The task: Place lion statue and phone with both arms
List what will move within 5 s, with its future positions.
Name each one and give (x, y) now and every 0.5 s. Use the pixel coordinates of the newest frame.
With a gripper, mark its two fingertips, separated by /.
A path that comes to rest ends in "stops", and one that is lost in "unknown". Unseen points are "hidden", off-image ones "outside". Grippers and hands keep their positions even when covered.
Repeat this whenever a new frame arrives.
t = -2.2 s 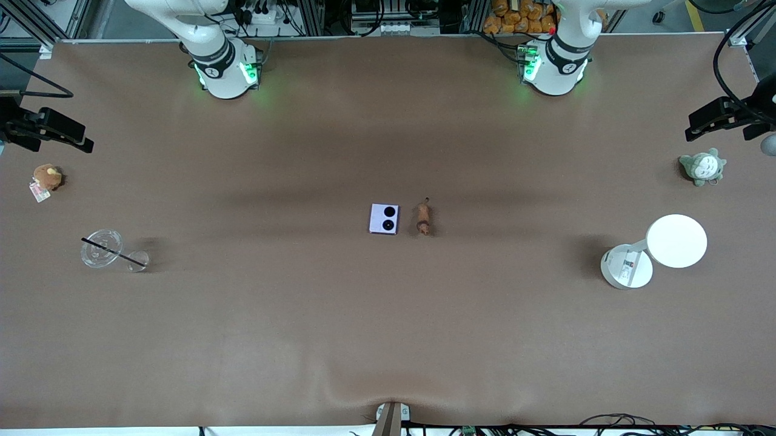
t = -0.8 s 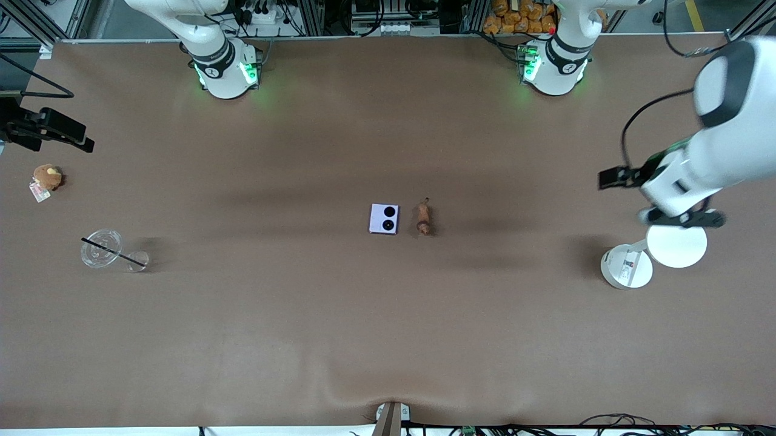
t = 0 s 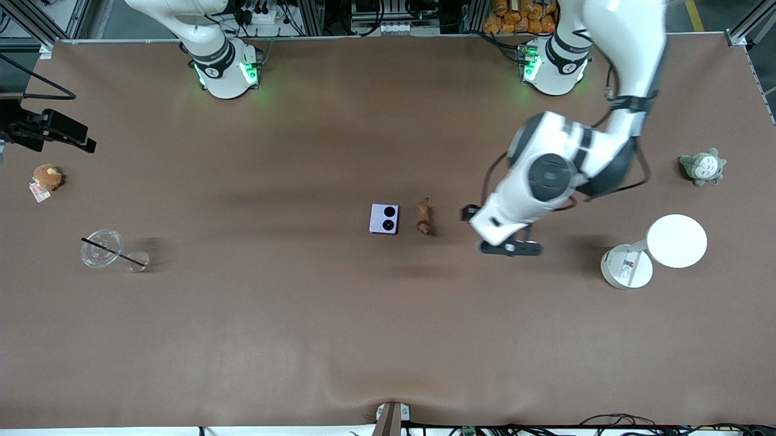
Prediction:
small brown lion statue: (423, 218) (423, 218) hidden hidden hidden hidden (526, 253) (565, 262) (578, 265) stops
robot's left gripper: (471, 222)/(508, 224) (425, 228)/(458, 229) (407, 227)/(439, 228) (409, 230)/(431, 231) (416, 234)/(428, 234) (456, 249)/(468, 249) (527, 272)/(540, 272) (559, 281)/(572, 281) (569, 281)/(582, 281) (575, 284)/(588, 285) (567, 285)/(591, 286)
robot's right gripper: (45, 147)/(93, 148) (45, 147)/(93, 148) (46, 147)/(94, 148) (52, 148)/(100, 149) (102, 165)/(148, 165) (202, 194)/(245, 196) (289, 215)/(326, 219) (350, 215)/(382, 218) (365, 214)/(396, 214) (365, 216)/(396, 217) (367, 220)/(397, 220)

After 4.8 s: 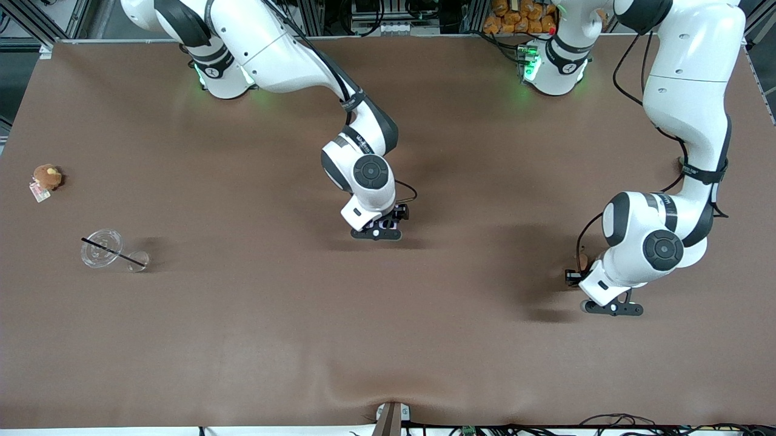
lavender folded phone: (384, 219) (384, 219) (384, 220) (366, 230) (322, 251) (232, 271) (183, 276) (174, 276) stops
robot's left gripper: (572, 285)/(588, 286) (562, 284)/(597, 287) (563, 271)/(602, 275) (579, 262)/(621, 266) (602, 238)/(648, 241) (643, 200)/(693, 199) (680, 141)/(733, 138) (691, 139)/(745, 138) (683, 136)/(737, 135) stops
robot's right gripper: (366, 218)/(397, 219) (366, 221)/(397, 223) (368, 222)/(395, 225) (363, 233)/(389, 237) (306, 253)/(336, 260) (209, 280)/(239, 283) (173, 280)/(200, 280) (154, 281)/(180, 282) (153, 280)/(183, 282) (142, 294)/(175, 294) (101, 291)/(140, 292)

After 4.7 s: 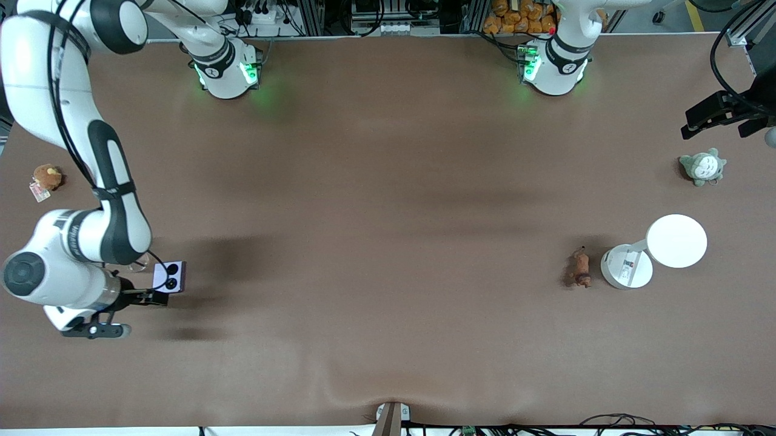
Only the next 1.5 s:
robot's right gripper: (130, 301)/(164, 302) (79, 274)/(122, 274) (46, 201)/(95, 200) (27, 155)/(75, 157)

